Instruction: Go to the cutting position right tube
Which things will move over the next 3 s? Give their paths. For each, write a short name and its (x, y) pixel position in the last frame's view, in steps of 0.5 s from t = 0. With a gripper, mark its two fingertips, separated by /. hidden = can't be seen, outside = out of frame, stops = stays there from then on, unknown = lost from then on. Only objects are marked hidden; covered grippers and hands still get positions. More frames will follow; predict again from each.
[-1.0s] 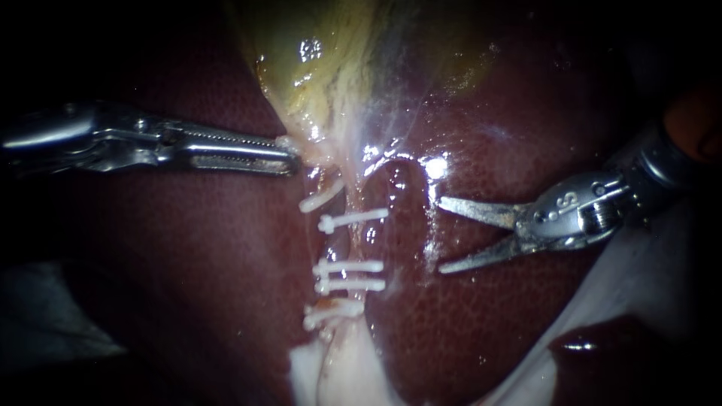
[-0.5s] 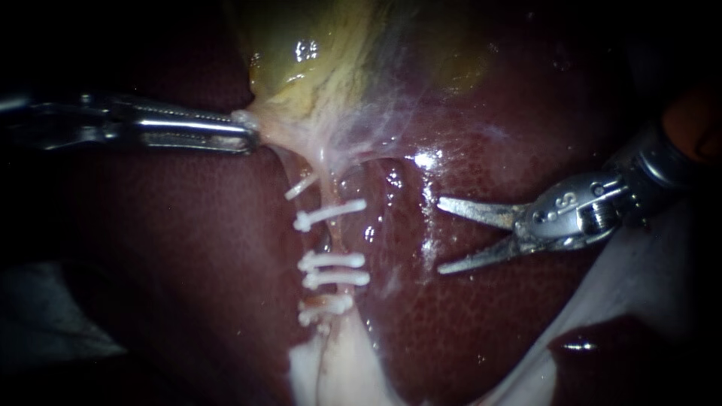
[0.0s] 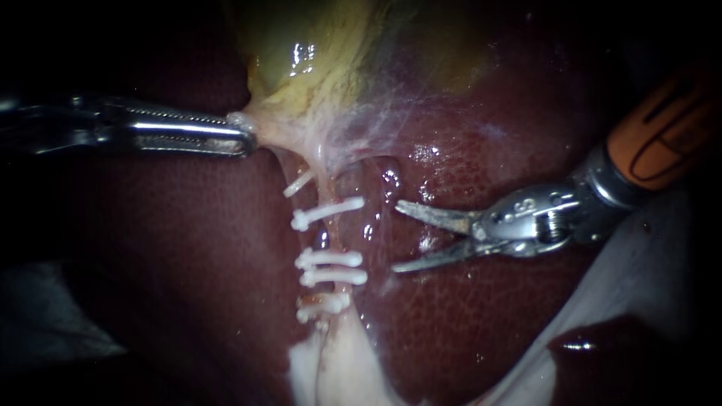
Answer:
tissue tube with white clips: (335, 239) (335, 239) (335, 239) (334, 241) (331, 241) (322, 241) (320, 241)
right gripper: (397, 205)/(391, 268) (371, 208)/(366, 261) (346, 214)/(344, 260) (322, 226)/(326, 271) (295, 233)/(305, 278) (257, 228)/(265, 271) (249, 228)/(256, 273)

